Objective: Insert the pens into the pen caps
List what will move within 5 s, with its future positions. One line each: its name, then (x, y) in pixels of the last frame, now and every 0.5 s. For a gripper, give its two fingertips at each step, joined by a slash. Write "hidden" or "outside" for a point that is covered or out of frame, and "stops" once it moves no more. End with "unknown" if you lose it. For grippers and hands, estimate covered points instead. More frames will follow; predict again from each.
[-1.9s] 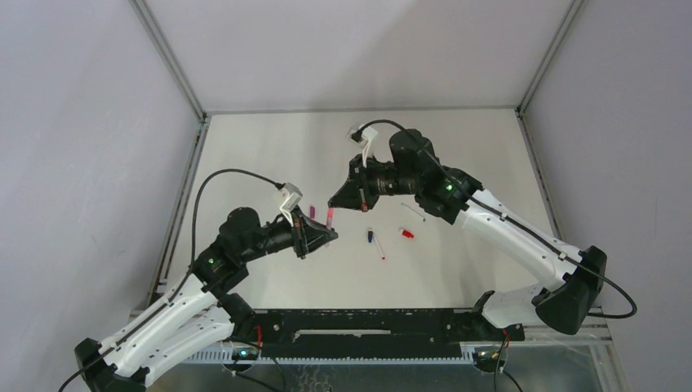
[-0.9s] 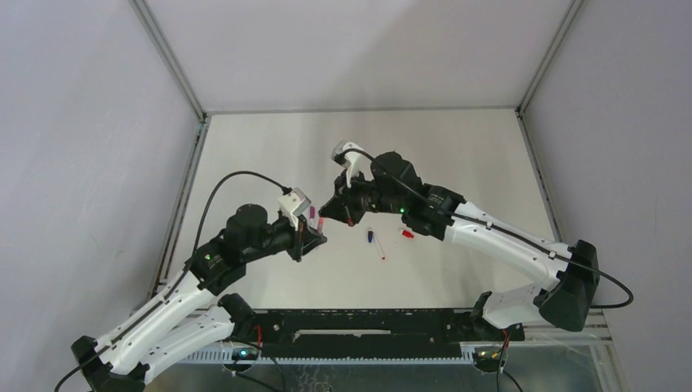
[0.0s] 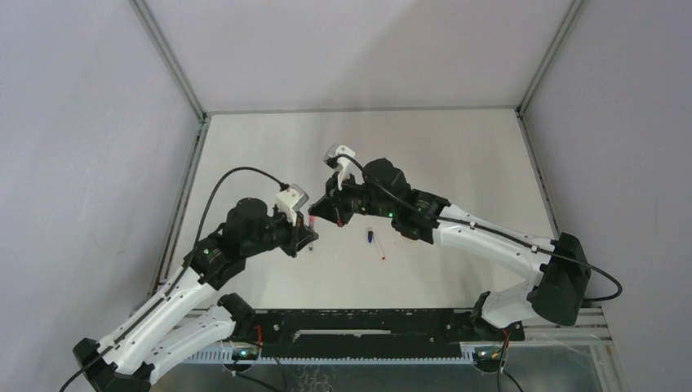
pink pen: (313, 222) (319, 193) (326, 202) (333, 217) (335, 227) stops
white pen with blue tip: hidden (413, 211) (413, 211) (413, 211) (413, 211) (413, 211) (414, 212) (414, 209) (403, 189) (369, 193) (366, 194)
robot's left gripper: (316, 231)/(316, 231) (326, 204)/(326, 204) (331, 214)/(331, 214) (337, 228)/(337, 228) (337, 236)/(337, 236) (336, 240)/(339, 240) (334, 239)/(343, 239) (330, 232)/(340, 233) (347, 211)/(358, 213) (358, 196)/(366, 203) (362, 200)/(370, 207)
robot's right gripper: (311, 217)/(311, 217) (337, 190)/(343, 184) (405, 182)/(416, 180) (412, 210)/(423, 208) (411, 208)/(421, 206) (408, 205)/(416, 203) (406, 205)/(412, 204) (409, 205)/(409, 205) (399, 172)/(399, 172) (366, 180)/(366, 180) (362, 183)/(362, 183)

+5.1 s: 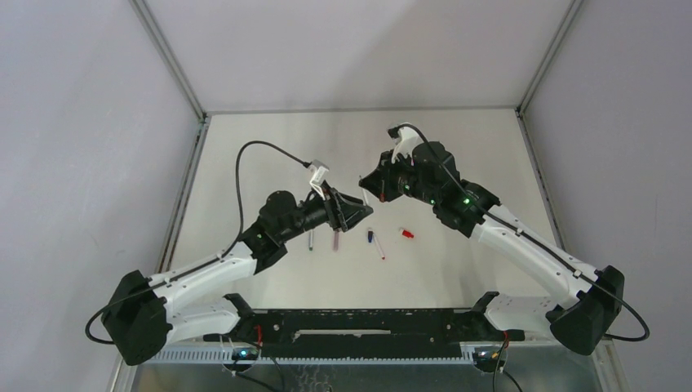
white pen with blue tip: (364, 194) (362, 194) (353, 204) (331, 229) (317, 240) stops
robot's left gripper: (364, 202)/(372, 209) (367, 200)/(368, 200) (365, 208)/(365, 208) (337, 238)/(337, 238) (318, 247)/(318, 247) (315, 252)/(315, 252) stops
robot's right gripper: (362, 182)/(362, 182) (360, 182)/(360, 182) (360, 184)/(366, 181) (382, 197)/(389, 198) (366, 237)/(371, 238) (366, 233)/(374, 235) (370, 231)/(379, 232) (364, 225)/(372, 227) (366, 229)/(374, 230) (364, 234)/(370, 234) (365, 237)/(370, 237)

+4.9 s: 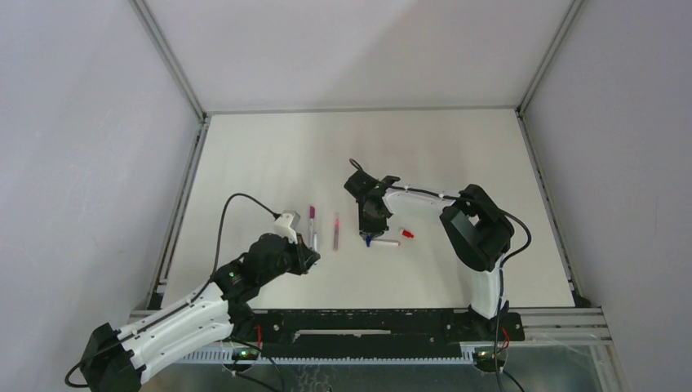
white pen with blue tip: (316, 244) (318, 242) (328, 234) (333, 232) (335, 233) (334, 235) (333, 235) (333, 236) (332, 236) (331, 237) (328, 227)
blue pen cap: (368, 240) (360, 231) (338, 199) (335, 205) (333, 211) (330, 216) (331, 214) (331, 215) (330, 217) (330, 221) (328, 213)
robot's left gripper: (317, 254)/(317, 254) (319, 253)/(319, 253) (332, 238)/(332, 238) (339, 238)/(339, 238) (340, 240)/(340, 240) (338, 240)/(338, 240) (338, 241)/(338, 241) (337, 242)/(337, 242) (336, 242)/(336, 242) (333, 243)/(333, 243) (329, 230)/(329, 230)
robot's right gripper: (365, 237)/(370, 237) (363, 232)/(363, 232) (336, 192)/(336, 192) (334, 202)/(334, 202) (332, 201)/(332, 201) (328, 210)/(328, 210) (330, 204)/(330, 204) (330, 208)/(330, 208) (329, 209)/(329, 209) (328, 215)/(328, 215) (328, 207)/(328, 207)

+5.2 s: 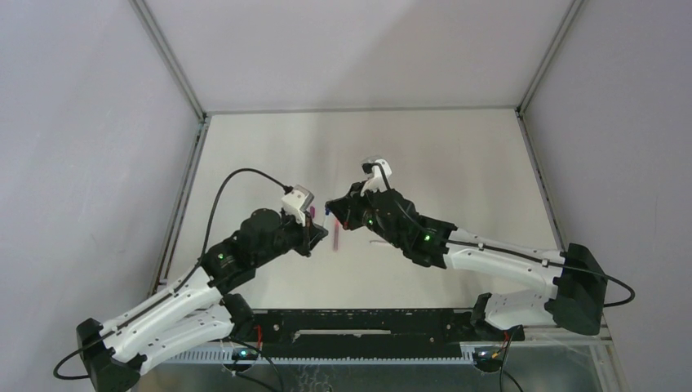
white pen with blue tip: (327, 222) (320, 227) (325, 217) (320, 171) (307, 128) stops
blue pen cap: (328, 209) (322, 218) hidden (317, 183) (298, 137) stops
robot's left gripper: (325, 228)/(325, 228) (324, 233)/(324, 233) (327, 229)/(327, 229) (316, 183)/(316, 183) (309, 182)/(309, 182) (298, 192)/(307, 194) (294, 199)/(307, 201) (295, 206)/(307, 209) stops
robot's right gripper: (330, 207)/(330, 207) (323, 218)/(323, 218) (315, 221)/(315, 221) (350, 269)/(350, 269) (354, 256)/(354, 256) (395, 219)/(403, 219) (404, 234)/(414, 231) (383, 246)/(390, 242) (379, 238)/(386, 233) (377, 246)/(383, 241) (379, 244)/(379, 244)

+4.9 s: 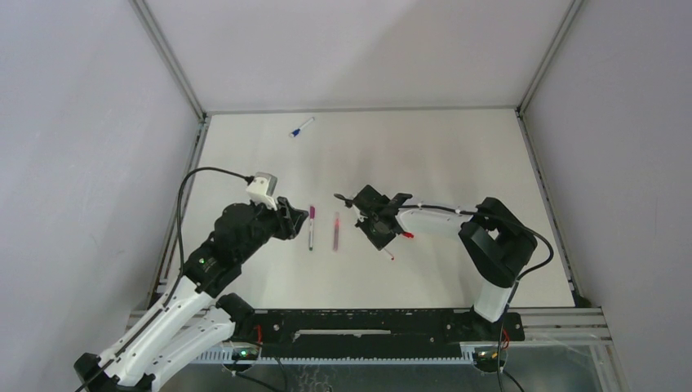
white pen with red tip: (384, 249) (368, 226) (346, 203) (342, 205) (340, 207) (335, 211) (325, 223) (325, 230) (325, 231) (325, 233) (330, 228)
red pen cap: (407, 233) (407, 233) (407, 233) (407, 233) (407, 233) (407, 233) (407, 233) (407, 233) hidden (401, 233) (368, 211)
robot's left gripper: (295, 209)/(306, 211) (322, 220)/(330, 223) (337, 208)/(343, 213) (341, 210)/(347, 214) (345, 212)/(345, 212) (342, 218)/(342, 218) (328, 231)/(328, 231) (328, 237)/(328, 237) stops
robot's right gripper: (379, 244)/(379, 244) (355, 199)/(355, 199) (343, 197)/(343, 197) (341, 198)/(341, 198) (336, 200)/(336, 200) (372, 183)/(382, 181) (406, 221)/(416, 218) (401, 236)/(412, 229) (402, 234)/(412, 227) (401, 232)/(401, 232) (368, 202)/(368, 202)

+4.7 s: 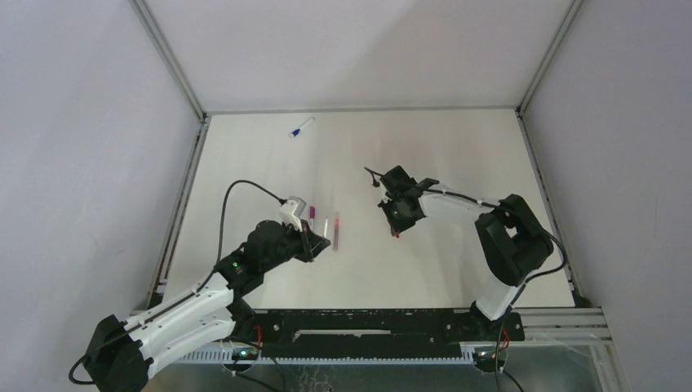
white pen with red tip: (325, 233) (335, 224) (336, 222) (336, 222) (335, 222) (334, 223) (332, 226) (328, 221) (325, 216) (322, 217) (325, 224)
red pen cap: (396, 232) (341, 191) (338, 193) (334, 196) (335, 194) (334, 196) (330, 204) (330, 201) (328, 196) (321, 200) (315, 210)
robot's left gripper: (328, 241)/(328, 241) (339, 232)/(339, 232) (342, 229)/(342, 229) (341, 229)/(341, 229) (341, 230)/(341, 230) (340, 230)/(340, 230) (336, 232)/(336, 232) (332, 227)/(332, 227) (326, 219)/(326, 219) (323, 220)/(323, 220) (332, 228)/(332, 228)
robot's right gripper: (395, 232)/(395, 232) (341, 192)/(341, 192) (335, 196)/(335, 196) (333, 198)/(333, 198) (335, 193)/(335, 193) (333, 197)/(333, 197) (330, 205)/(330, 205) (328, 205)/(328, 205) (327, 201)/(327, 201) (319, 205)/(319, 205) (318, 216)/(318, 216)

